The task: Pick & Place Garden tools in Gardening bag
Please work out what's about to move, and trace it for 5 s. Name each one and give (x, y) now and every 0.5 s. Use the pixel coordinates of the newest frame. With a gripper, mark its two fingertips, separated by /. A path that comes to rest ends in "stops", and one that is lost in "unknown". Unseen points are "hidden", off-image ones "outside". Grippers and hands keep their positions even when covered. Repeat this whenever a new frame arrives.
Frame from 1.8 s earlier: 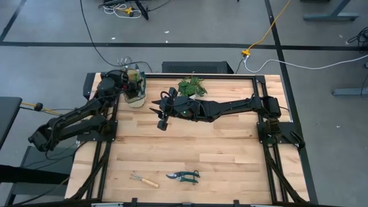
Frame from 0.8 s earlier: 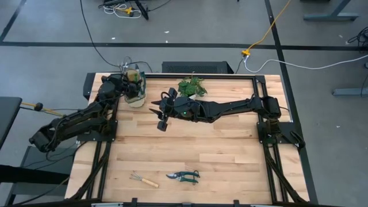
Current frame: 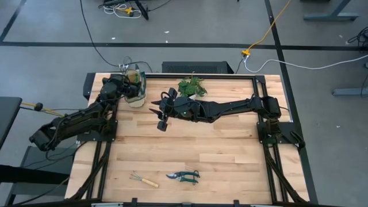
wooden-handled garden fork: (126, 74) (129, 74) (132, 73) (136, 72) stops
robot's left gripper: (125, 74)/(128, 75) (123, 73)/(130, 75) (123, 71)/(130, 73) (123, 71)/(130, 73) (124, 70)/(129, 71) (122, 67)/(128, 67) (120, 68)/(126, 69) (120, 72)/(124, 72) (122, 72)/(125, 72) (130, 67)/(132, 68) (132, 72)/(135, 74)

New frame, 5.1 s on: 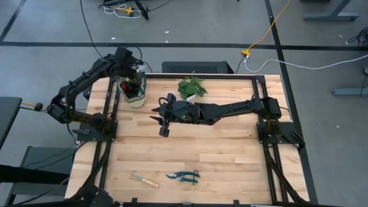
wooden-handled garden fork: (136, 72) (136, 72) (136, 72) (136, 72) (132, 76) (132, 78) (134, 79) (137, 79) (135, 80) stops
robot's left gripper: (132, 71)/(135, 74) (131, 72)/(137, 75) (131, 75)/(134, 77) (131, 74)/(133, 76) (127, 81)/(129, 82) (122, 85)/(124, 86) (125, 88)/(128, 89) (129, 89)/(133, 91) (127, 86)/(131, 88) stops

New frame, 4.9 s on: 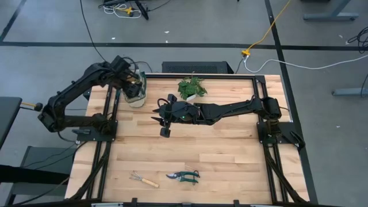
green pruning shears: (183, 177) (183, 177) (183, 177) (183, 177) (183, 177) (183, 177) (183, 177) (183, 177) (183, 177) (183, 175) (180, 165)
robot's left gripper: (126, 86)/(130, 88) (125, 83)/(129, 85) (126, 94)/(129, 96) (129, 90)/(132, 92) (127, 91)/(130, 93) (130, 94)/(132, 97) stops
robot's right gripper: (151, 118)/(153, 112) (151, 118)/(153, 112) (151, 117)/(153, 112) (151, 117)/(153, 112) (160, 128)/(161, 123) (171, 148)/(172, 142) (181, 166)/(181, 161) (186, 171)/(187, 165) (191, 176)/(191, 171) (191, 174)/(191, 170) (188, 165)/(188, 164)

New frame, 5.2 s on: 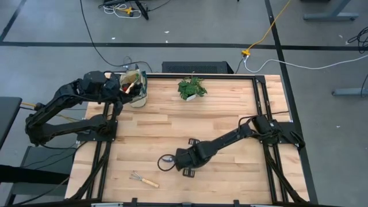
green pruning shears: (179, 160) (169, 137) (160, 114) (152, 94) (152, 89) (152, 85) (152, 85) (152, 85) (150, 84) (143, 82) (135, 80)
robot's left gripper: (131, 96)/(132, 100) (131, 96)/(133, 99) (136, 93)/(137, 97) (141, 89)/(141, 94) (149, 91)/(149, 96) (150, 90)/(150, 95) (159, 91)/(159, 95) (159, 87)/(159, 90) (159, 87)/(159, 90) (152, 81)/(153, 83) (138, 77)/(140, 78)
robot's right gripper: (186, 159)/(187, 158) (180, 135)/(180, 134) (167, 112)/(168, 111) (160, 93)/(161, 92) (161, 85)/(162, 84) (160, 85)/(161, 84) (160, 85)/(161, 84) (161, 85)/(161, 84) (160, 89)/(162, 86) (160, 97)/(164, 90) (161, 102)/(164, 96)

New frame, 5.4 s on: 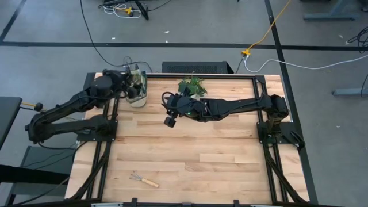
green pruning shears: (129, 79) (129, 76) (133, 79) (135, 82) stops
robot's left gripper: (131, 73)/(133, 74) (128, 73)/(130, 74) (130, 75)/(132, 76) (133, 81)/(134, 82) (131, 85)/(133, 86) (131, 85)/(133, 86) (132, 85)/(135, 86) (134, 80)/(136, 81) (135, 83)/(136, 83) (135, 79)/(136, 80) (133, 80)/(133, 80)
robot's right gripper: (162, 103)/(165, 98) (162, 103)/(165, 98) (163, 104)/(165, 99) (163, 104)/(166, 99) (164, 104)/(166, 99) (164, 104)/(166, 99) (164, 104)/(166, 99) (164, 104)/(166, 99) (164, 104)/(166, 99) (165, 104)/(167, 99) (162, 118)/(164, 112)

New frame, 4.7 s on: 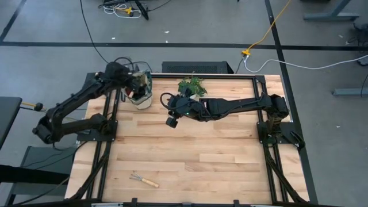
robot's left gripper: (133, 78)/(133, 78) (133, 80)/(133, 81) (132, 81)/(133, 81) (135, 86)/(135, 86) (138, 104)/(138, 104) (136, 114)/(136, 115) (139, 130)/(139, 131) (141, 160)/(141, 161) (139, 179)/(139, 179) (144, 182)/(141, 187) (147, 177)/(144, 184)
robot's right gripper: (165, 105)/(167, 100) (160, 130)/(161, 124) (158, 155)/(159, 149) (158, 168)/(158, 162) (159, 164)/(159, 159) (161, 152)/(162, 147) (174, 128)/(175, 123) (183, 125)/(185, 120) stops

